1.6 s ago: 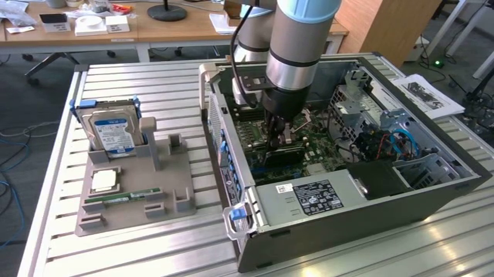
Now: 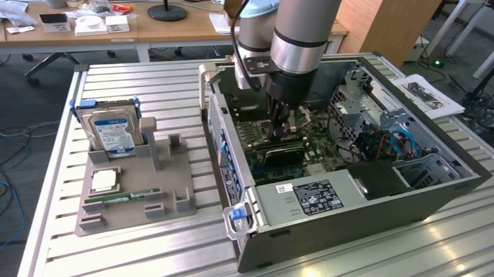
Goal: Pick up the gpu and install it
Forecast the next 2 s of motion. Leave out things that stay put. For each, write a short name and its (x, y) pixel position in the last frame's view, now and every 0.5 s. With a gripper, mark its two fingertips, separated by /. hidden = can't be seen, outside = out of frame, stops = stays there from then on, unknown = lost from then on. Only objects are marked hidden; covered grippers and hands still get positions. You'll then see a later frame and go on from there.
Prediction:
gripper: (274, 139)/(274, 139) (275, 133)/(275, 134) (276, 132)/(276, 132) (277, 131)/(277, 132) (281, 131)/(281, 131)

